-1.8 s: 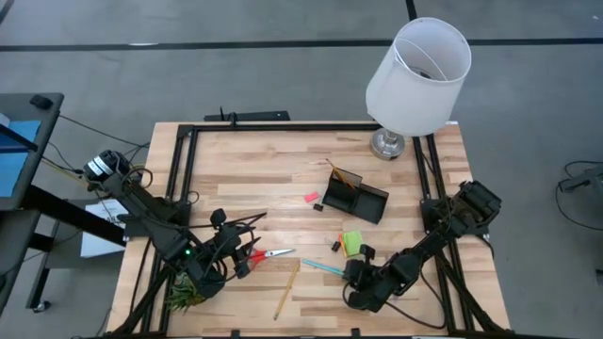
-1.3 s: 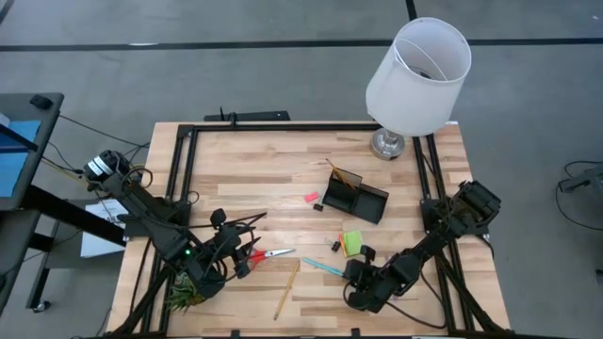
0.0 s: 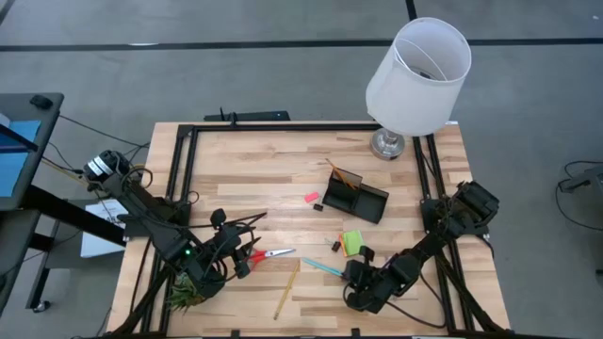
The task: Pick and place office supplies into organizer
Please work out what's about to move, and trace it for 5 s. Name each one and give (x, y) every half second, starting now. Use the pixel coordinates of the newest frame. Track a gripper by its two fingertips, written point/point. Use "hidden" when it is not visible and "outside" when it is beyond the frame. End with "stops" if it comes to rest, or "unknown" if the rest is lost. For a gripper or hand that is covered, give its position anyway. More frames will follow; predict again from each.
teal pen: (322, 266) (323, 268) (334, 247) (351, 200) (352, 179) hidden hidden hidden (350, 186) stops
robot's left gripper: (257, 228)/(261, 237) (257, 228)/(261, 237) (257, 228)/(261, 237) (257, 231)/(261, 240) (257, 231)/(260, 240) (256, 231)/(260, 240) (256, 231)/(260, 240) (256, 232)/(260, 240) (252, 264)/(256, 271) (256, 305)/(261, 311) (261, 303)/(266, 310)
robot's right gripper: (341, 274)/(341, 273) (341, 274)/(341, 274) (347, 262)/(347, 262) (374, 198)/(374, 198) (372, 185)/(372, 185) (364, 191)/(364, 191) (361, 186)/(361, 179) (358, 188)/(360, 181) (360, 222)/(363, 214) (349, 251)/(352, 243) (356, 242)/(360, 235)

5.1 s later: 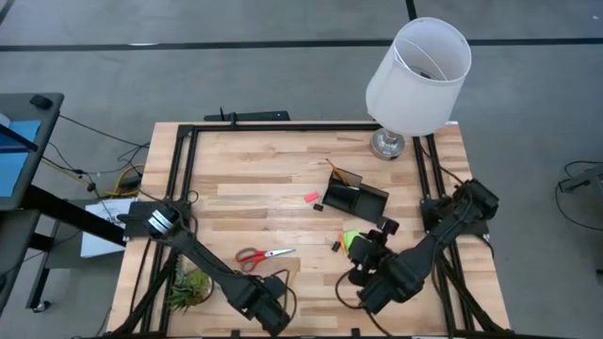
robot's left gripper: (264, 307)/(270, 314) (270, 312)/(276, 319) (272, 316)/(278, 322) (271, 315)/(277, 321) (275, 313)/(275, 314) (272, 311)/(273, 312) (273, 308)/(273, 310) (269, 292)/(269, 292) (276, 258)/(276, 258) (269, 258)/(269, 260) (265, 257)/(265, 263)
robot's right gripper: (356, 240)/(360, 233) (354, 231)/(357, 223) (349, 213)/(352, 205) (347, 205)/(350, 198) (347, 206)/(350, 198) (348, 206)/(351, 198) (348, 206)/(350, 198) (352, 219)/(354, 211) (371, 259)/(373, 251) (376, 291)/(378, 283) (376, 292)/(377, 284)

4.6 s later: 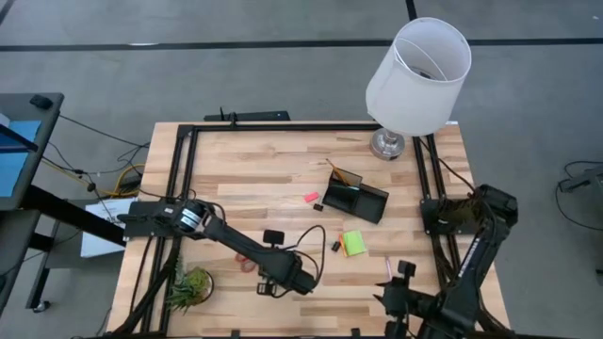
red-handled scissors: (263, 256) (262, 256) (261, 256) (259, 254) (256, 252) (254, 250) stops
robot's left gripper: (265, 257)/(265, 261) (266, 257)/(265, 264) (264, 257)/(263, 263) (263, 257)/(262, 263) (266, 255)/(265, 262) (254, 245)/(253, 251) (266, 254)/(265, 261) (263, 256)/(262, 262) (266, 258)/(265, 264) stops

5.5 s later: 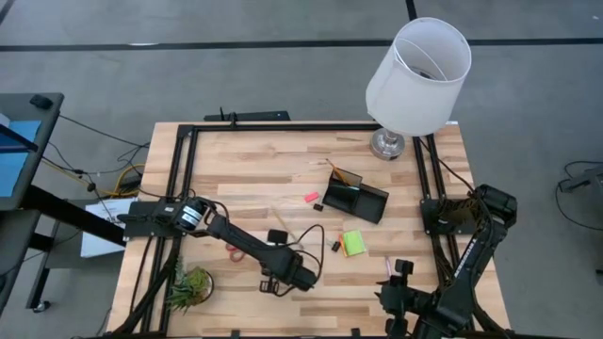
yellow pencil: (290, 233) (303, 220) (320, 207) (336, 195) stops
robot's left gripper: (275, 253)/(274, 259) (321, 237)/(319, 242) (327, 224)/(325, 229) (328, 228)/(326, 233) (326, 229)/(324, 234) (323, 230)/(322, 232) (322, 228)/(320, 232) (323, 229)/(321, 233) stops

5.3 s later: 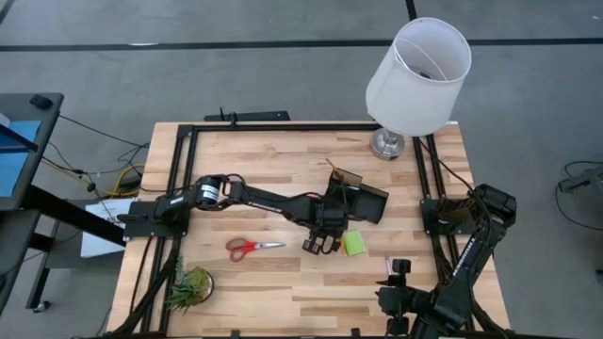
yellow pencil: (339, 193) hidden hidden hidden hidden hidden hidden hidden hidden (351, 186) (351, 186)
robot's left gripper: (325, 232)/(325, 232) (347, 222)/(347, 222) (377, 176)/(377, 176) (368, 168)/(368, 168) (372, 174)/(372, 174) (366, 179)/(366, 179) (364, 176)/(364, 176) (360, 175)/(361, 182) (366, 177)/(366, 186) (315, 190)/(315, 197) (302, 161)/(303, 170)
robot's right gripper: (376, 292)/(377, 283) (377, 292)/(378, 284) (390, 307)/(390, 299) (403, 317)/(402, 308) (402, 316)/(401, 307) (402, 317)/(401, 308) (402, 317)/(401, 308) (400, 315)/(399, 306) (389, 296)/(389, 288) (394, 289)/(397, 282) (382, 282)/(388, 278)

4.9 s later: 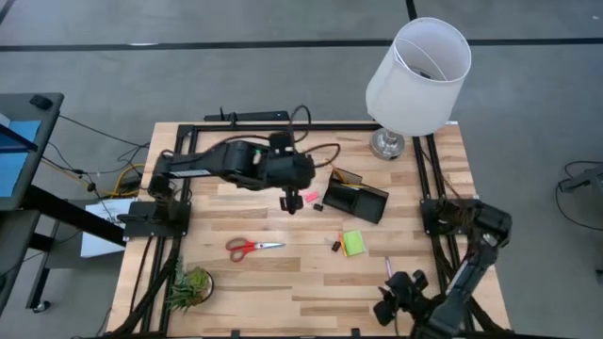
purple pen: (391, 279) (392, 279) (392, 279) (392, 279) (391, 279) (387, 277) (376, 273) (366, 269) (365, 264) (367, 259) (368, 255)
green sticky note pad: (352, 243) (352, 243) (352, 243) (352, 243) (352, 243) (351, 241) (347, 236) (344, 232) stops
robot's left gripper: (303, 164)/(304, 173) (304, 157)/(305, 166) (307, 161)/(308, 170) (308, 168)/(309, 176) (309, 176)/(310, 184) (311, 177)/(311, 185) (311, 177)/(311, 185) (310, 198)/(310, 205) (337, 250)/(333, 255) (341, 263)/(336, 268) (317, 202)/(315, 208)
robot's right gripper: (380, 287)/(385, 282) (388, 274)/(395, 271) (389, 278)/(396, 276) (391, 284)/(397, 280) (394, 285)/(399, 281) (386, 280)/(388, 278) (364, 260)/(366, 259) (363, 267)/(365, 265) (366, 273)/(367, 272) (369, 269)/(370, 268) (370, 249)/(372, 248)

